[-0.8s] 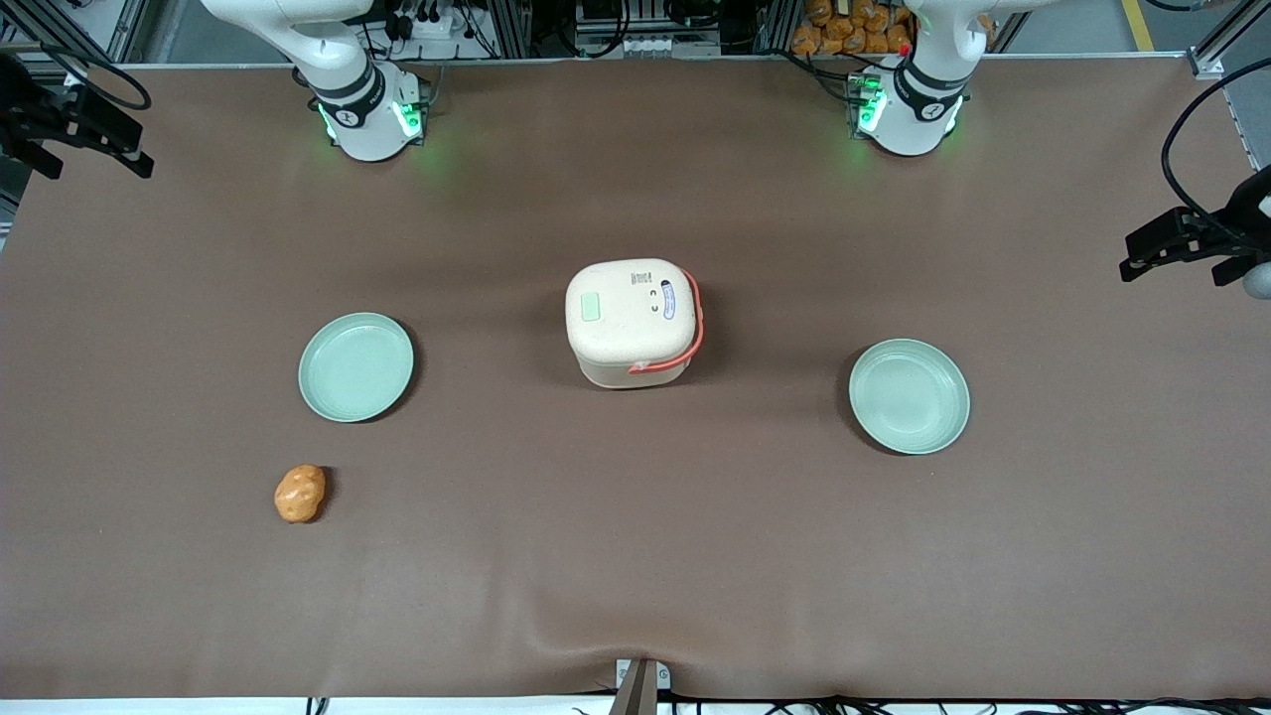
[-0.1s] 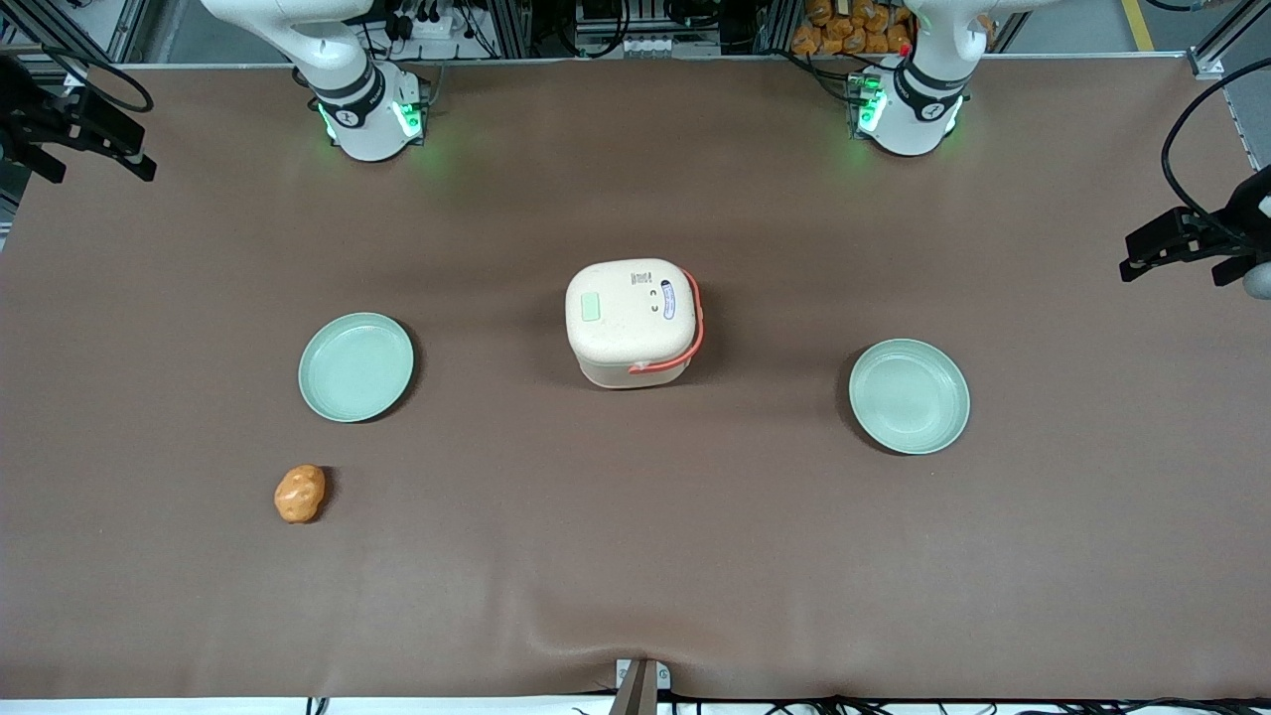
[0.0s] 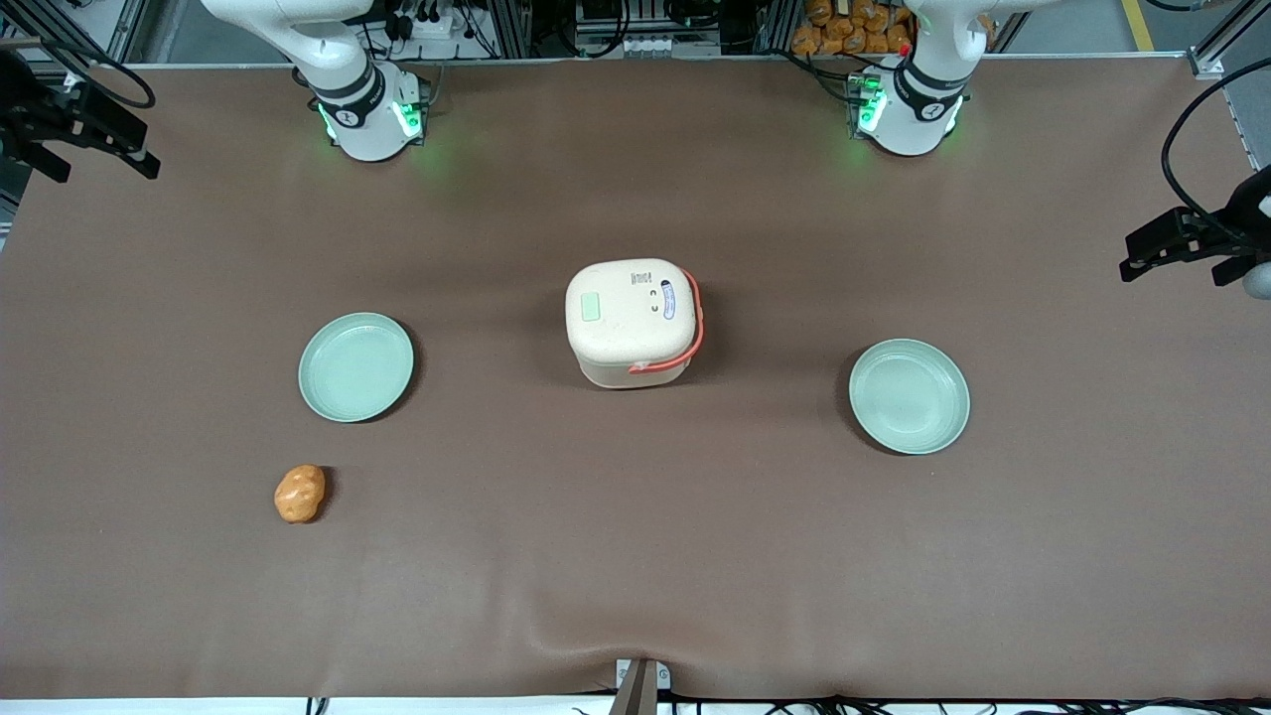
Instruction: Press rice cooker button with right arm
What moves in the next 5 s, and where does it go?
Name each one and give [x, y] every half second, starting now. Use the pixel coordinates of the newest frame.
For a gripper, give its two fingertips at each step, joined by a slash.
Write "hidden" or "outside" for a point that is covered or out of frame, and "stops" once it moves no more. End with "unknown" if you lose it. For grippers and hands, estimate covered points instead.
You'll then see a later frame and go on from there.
gripper: [72, 176]/[155, 172] [128, 173]/[211, 162] [316, 192]/[371, 189] [454, 240]/[476, 240] [535, 274]/[536, 274] [574, 297]/[575, 297] [585, 300]/[586, 300] [592, 300]/[592, 300] [592, 303]/[593, 303] [593, 304]/[593, 304] [555, 285]/[599, 285]

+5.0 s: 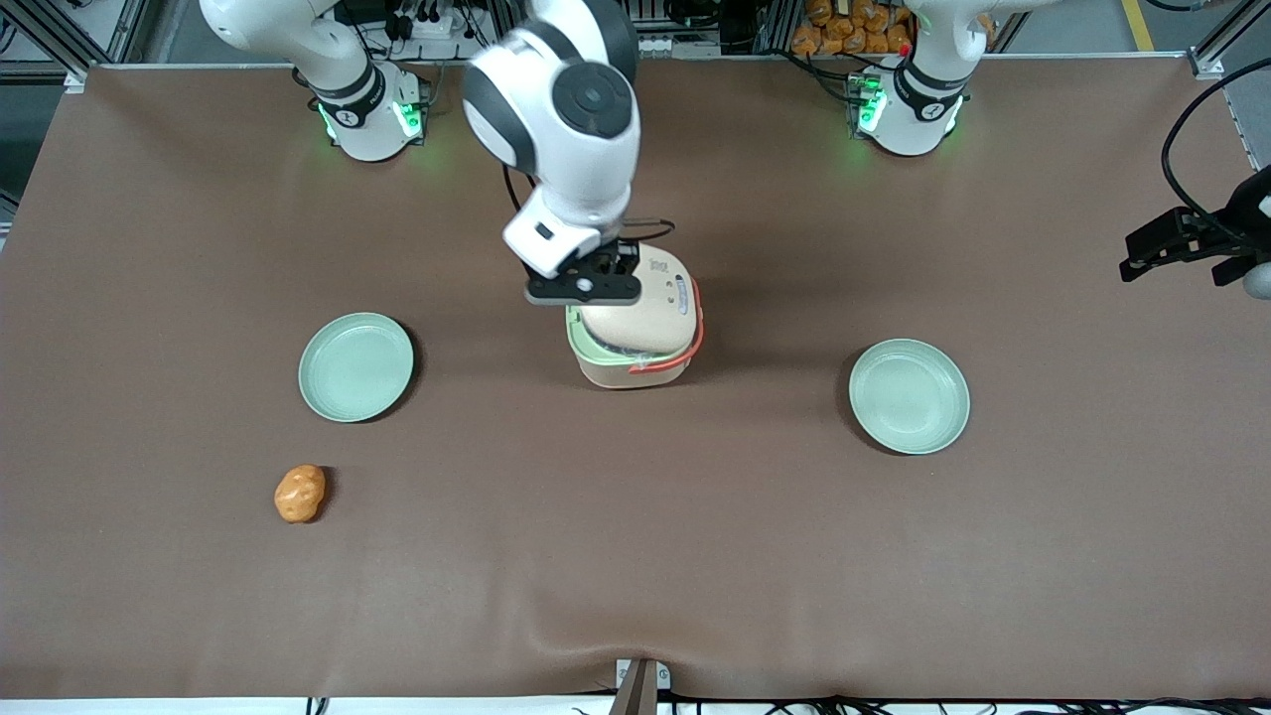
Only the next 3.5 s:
white rice cooker lid: [638, 298] [685, 276] stops
gripper: [559, 289]/[599, 290] [435, 259]/[513, 263] [187, 211]/[275, 210] [40, 171]/[129, 173] [53, 161]/[134, 162] [47, 149]/[129, 150] [64, 185]/[148, 186] [52, 178]/[138, 179]

